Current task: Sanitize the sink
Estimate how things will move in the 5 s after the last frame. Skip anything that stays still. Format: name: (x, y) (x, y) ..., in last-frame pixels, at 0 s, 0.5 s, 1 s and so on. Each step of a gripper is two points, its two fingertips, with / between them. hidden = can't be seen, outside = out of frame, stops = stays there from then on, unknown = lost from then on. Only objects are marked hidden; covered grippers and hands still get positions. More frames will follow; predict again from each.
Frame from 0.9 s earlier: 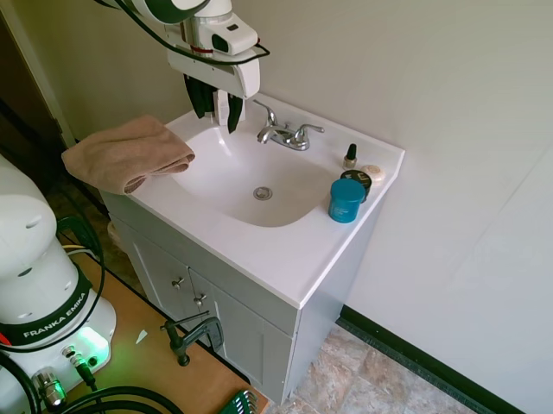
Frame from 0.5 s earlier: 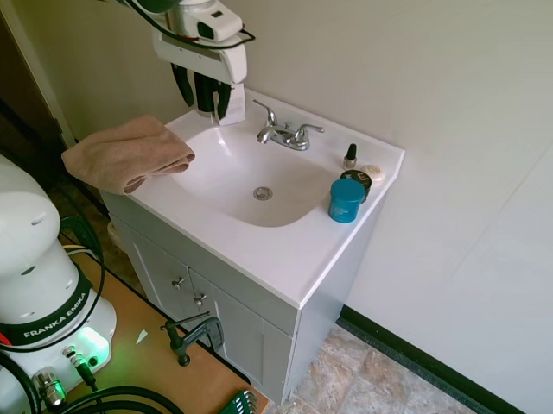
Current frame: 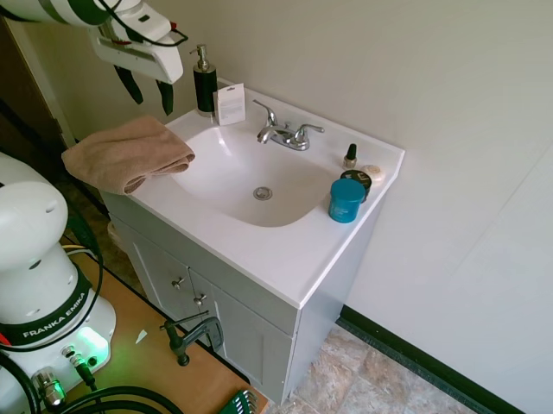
brown towel: (128, 154) (128, 154) (138, 157) (148, 160) (177, 173) (208, 185) (235, 193) (262, 200) (252, 197) (226, 182) (210, 167)
gripper: (171, 107)/(144, 97) (155, 149)/(131, 139) (155, 161)/(132, 151) (166, 161)/(152, 153) (195, 181)/(192, 177) (214, 195)/(213, 194) (257, 212)/(256, 212) (281, 205)/(279, 206) (266, 201)/(265, 201) (232, 187)/(231, 186) (214, 177)/(213, 176)

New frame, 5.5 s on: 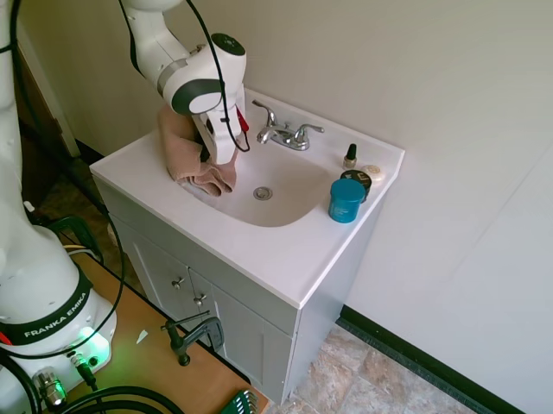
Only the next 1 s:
brown towel: (195, 152) (164, 148) (127, 149)
gripper: (202, 157)/(201, 155) (184, 139)/(183, 137) (141, 133)/(140, 132)

